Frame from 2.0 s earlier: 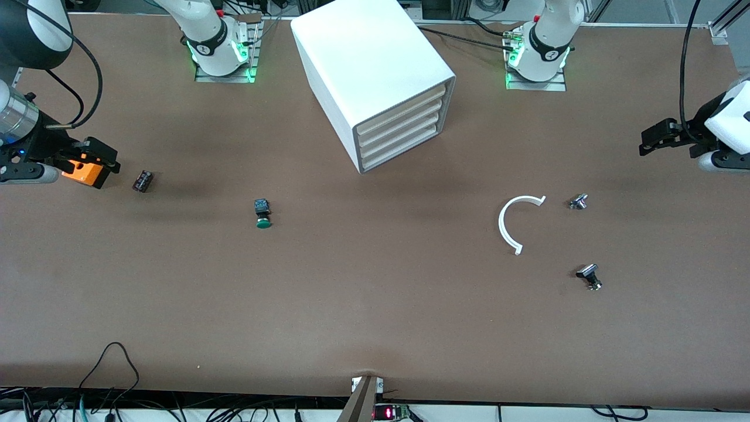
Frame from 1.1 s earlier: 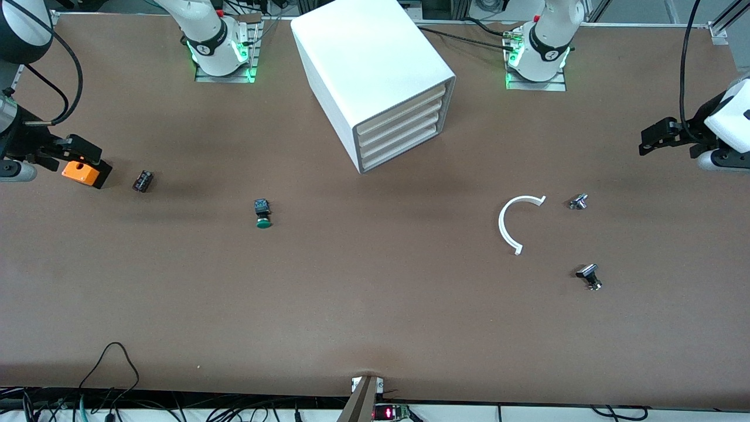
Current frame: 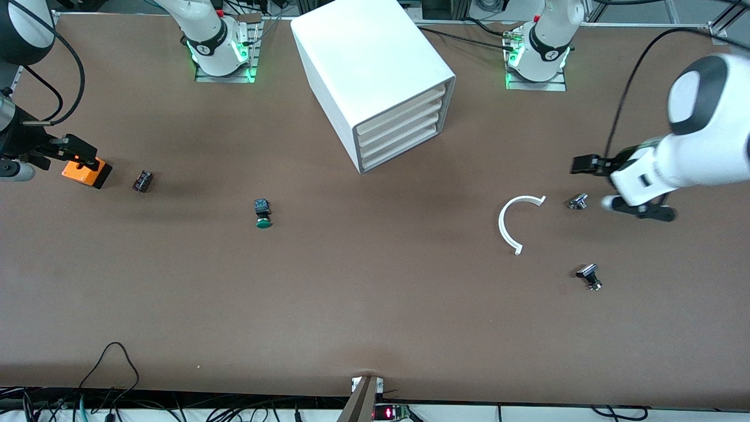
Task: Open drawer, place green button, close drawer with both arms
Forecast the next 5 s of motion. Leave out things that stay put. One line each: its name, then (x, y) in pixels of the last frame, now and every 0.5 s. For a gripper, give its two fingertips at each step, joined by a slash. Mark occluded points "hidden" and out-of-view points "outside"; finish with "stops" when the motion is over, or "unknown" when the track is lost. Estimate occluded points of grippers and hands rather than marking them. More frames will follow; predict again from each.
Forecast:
white drawer: (383, 124) (383, 124) (383, 124) (383, 124) (384, 125) (397, 138) (415, 157) stops
robot's left gripper: (574, 169)/(611, 177) (487, 170)/(511, 175) (425, 153)/(444, 158) (404, 138)/(421, 147) (391, 134)/(401, 140) (410, 157)/(416, 161) (428, 181)/(434, 184) (450, 203)/(469, 213) (527, 213)/(555, 228) (600, 177)/(640, 195) (636, 153)/(687, 163)
robot's right gripper: (50, 166)/(95, 167) (51, 166)/(96, 167) (64, 171)/(108, 171) (73, 173)/(115, 173) (96, 190)/(137, 188) (135, 210)/(174, 204) (194, 226)/(226, 210) (222, 226)/(251, 211) (234, 224)/(263, 213) (242, 217)/(271, 208) (245, 211)/(273, 202)

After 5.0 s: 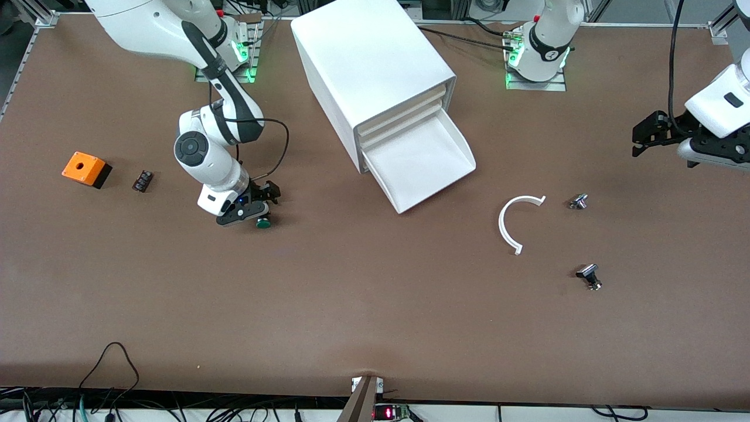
green push button: (262, 212) (262, 212) (263, 212) (265, 216) (270, 223) (291, 226) (322, 221) (383, 190) (417, 168) stops
robot's left gripper: (636, 153)/(686, 163) (629, 149)/(678, 156) (628, 144)/(677, 149) (629, 144)/(679, 149) (630, 142)/(679, 146) (630, 142)/(679, 146) (629, 141)/(679, 146) (625, 137)/(675, 142) (627, 140)/(676, 145) (630, 142)/(679, 146) (633, 142)/(681, 146)
robot's right gripper: (245, 211)/(273, 202) (251, 208)/(279, 200) (253, 209)/(279, 202) (261, 209)/(273, 206) (258, 221)/(271, 216) (253, 236)/(267, 228) (315, 224)/(325, 211) (373, 195)/(377, 180) (411, 175)/(409, 162) stops

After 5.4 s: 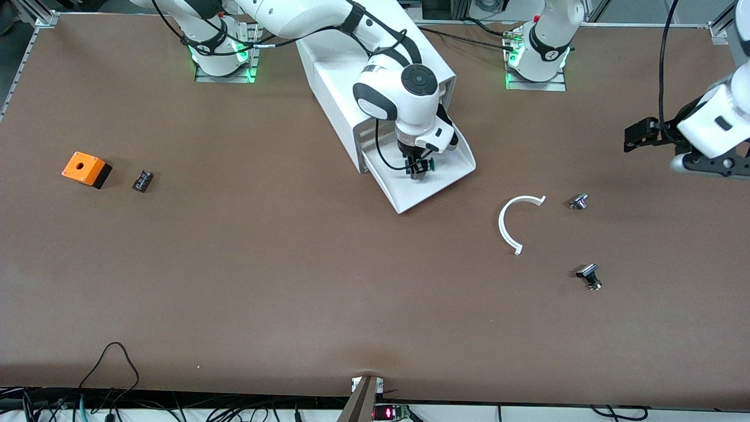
white drawer: (417, 161) (417, 161) (417, 161) (417, 161) (417, 161) (417, 161) (415, 157) (399, 140) (386, 127) stops
robot's left gripper: (627, 148)/(674, 152) (612, 161)/(656, 166) (557, 192)/(589, 195) (478, 209)/(509, 204) (434, 200)/(462, 191) (432, 198)/(459, 189) (429, 203)/(456, 193) (408, 177)/(435, 168) (391, 156)/(418, 147) (388, 152)/(415, 145) (451, 215)/(477, 202)
robot's right gripper: (414, 177)/(406, 157) (417, 191)/(408, 163) (401, 202)/(400, 171) (345, 230)/(359, 195) (282, 243)/(319, 221) (204, 230)/(247, 231) (75, 209)/(116, 224) (70, 193)/(112, 206) (58, 183)/(103, 189) (61, 172)/(107, 175) (52, 168)/(98, 171)

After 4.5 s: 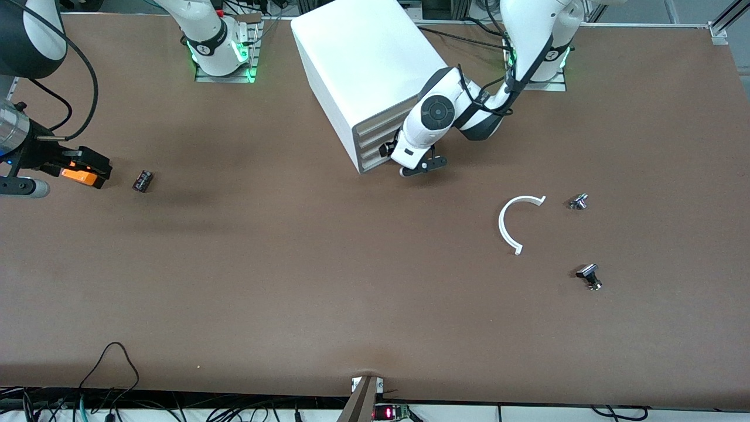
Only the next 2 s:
robot's left gripper: (387, 154)/(414, 147) (463, 216)/(489, 203) (571, 168)/(608, 162) (597, 157)/(641, 152) (616, 152)/(663, 149)

